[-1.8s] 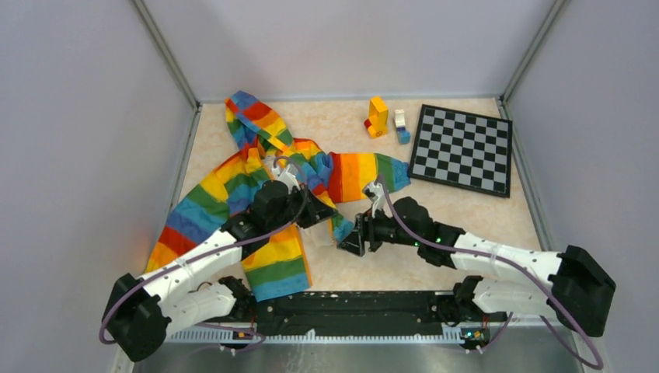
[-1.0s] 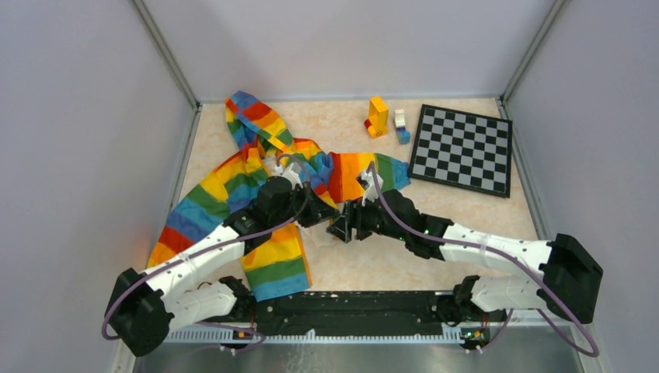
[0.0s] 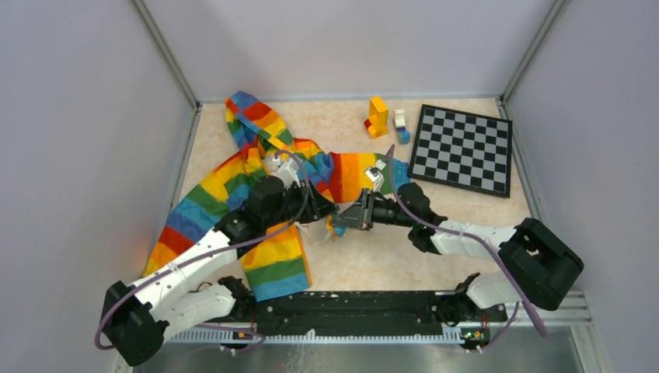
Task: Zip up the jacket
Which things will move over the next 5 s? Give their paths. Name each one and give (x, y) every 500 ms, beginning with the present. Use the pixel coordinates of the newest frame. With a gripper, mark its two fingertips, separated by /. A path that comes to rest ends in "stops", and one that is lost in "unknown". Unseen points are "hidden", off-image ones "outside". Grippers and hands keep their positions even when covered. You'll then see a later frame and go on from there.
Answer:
robot's left gripper: (331, 208)/(338, 206) (322, 209)/(337, 210) (301, 245)/(319, 244) (298, 277)/(307, 275) (301, 273)/(307, 272) (298, 281)/(310, 277) (302, 280)/(302, 280) (301, 244)/(301, 244) (288, 273)/(306, 267) (294, 281)/(311, 274) (306, 276)/(309, 275)
robot's right gripper: (330, 222)/(330, 222) (332, 223)/(332, 223) (338, 219)/(338, 219) (338, 224)/(338, 224) (340, 227)/(340, 227) stops

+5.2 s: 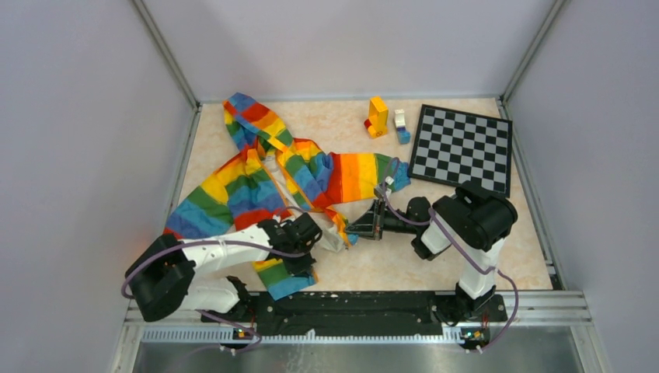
robot's left gripper: (310, 273)/(310, 273) (315, 242)/(315, 242) (313, 226)/(313, 226) (312, 222)/(312, 222) stops
robot's right gripper: (344, 229)/(344, 229) (342, 223)/(342, 223) (333, 223)/(333, 223) (331, 221)/(331, 221) (326, 215)/(326, 215) stops

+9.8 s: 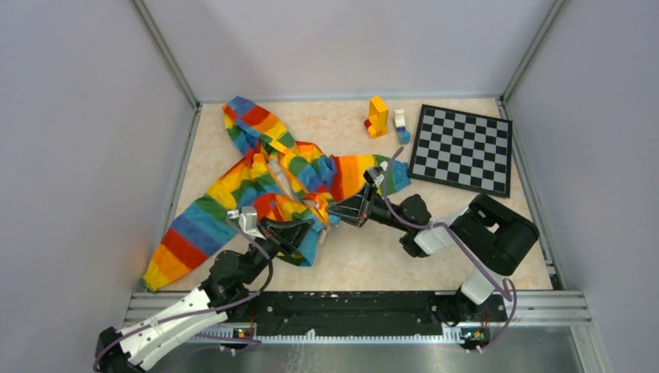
robot's left gripper: (313, 219)/(313, 219) (301, 239)/(318, 237) (310, 243)/(323, 229) (326, 232)/(333, 226) (336, 209)/(336, 209) (335, 204)/(335, 204) (333, 202)/(333, 202) (334, 198)/(334, 198) (320, 205)/(335, 200) (334, 227)/(339, 229) (328, 225)/(335, 232)
robot's right gripper: (326, 208)/(326, 208) (331, 230)/(331, 230) (335, 245)/(335, 245) (338, 246)/(338, 246) (348, 241)/(357, 235) (354, 228)/(360, 223) (333, 233)/(343, 223) (332, 218)/(337, 214) (334, 213)/(334, 213) (330, 218)/(330, 218) (331, 219)/(331, 219)

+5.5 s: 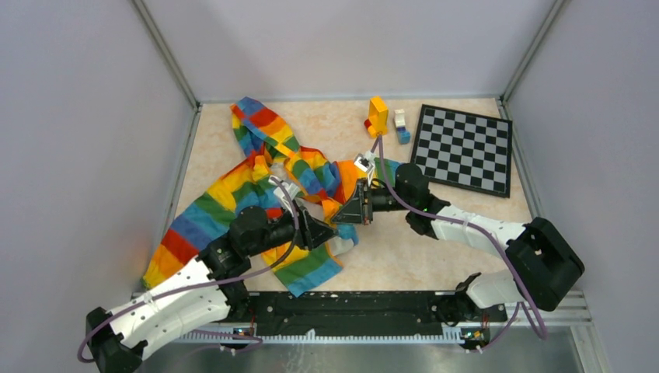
robot's left gripper: (330, 225)/(337, 230) (337, 227)/(343, 230) (340, 230)/(340, 230) (340, 232)/(340, 232) (339, 233)/(339, 233) (339, 230)/(339, 230) (332, 227)/(343, 224) (342, 224)/(345, 223) (343, 219)/(343, 219) (342, 217)/(342, 217) (338, 207)/(338, 207)
robot's right gripper: (330, 219)/(330, 219) (330, 220)/(330, 220) (332, 221)/(332, 220) (344, 222)/(358, 215) (346, 250)/(353, 235) (340, 235)/(341, 232) (343, 243)/(343, 243) (342, 238)/(342, 238) (343, 235)/(357, 224) (348, 236)/(352, 234) (352, 234)/(364, 225)

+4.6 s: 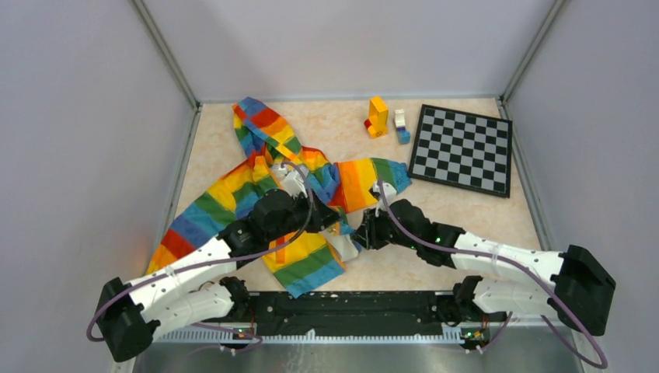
robot's left gripper: (342, 215)/(342, 215) (337, 204)/(337, 204) (337, 201)/(337, 201) (336, 200)/(336, 200) (338, 201)/(338, 201) (338, 202)/(338, 202) (312, 214)/(330, 213) (322, 274)/(330, 269) (334, 278)/(345, 270) (337, 265)/(346, 256) (338, 259)/(338, 259)
robot's right gripper: (352, 235)/(356, 234) (351, 228)/(363, 219) (336, 218)/(343, 214) (333, 209)/(336, 207) (334, 210)/(335, 209) (334, 211)/(334, 211) (340, 215)/(340, 215) (349, 207)/(349, 207) (355, 208)/(355, 208) stops

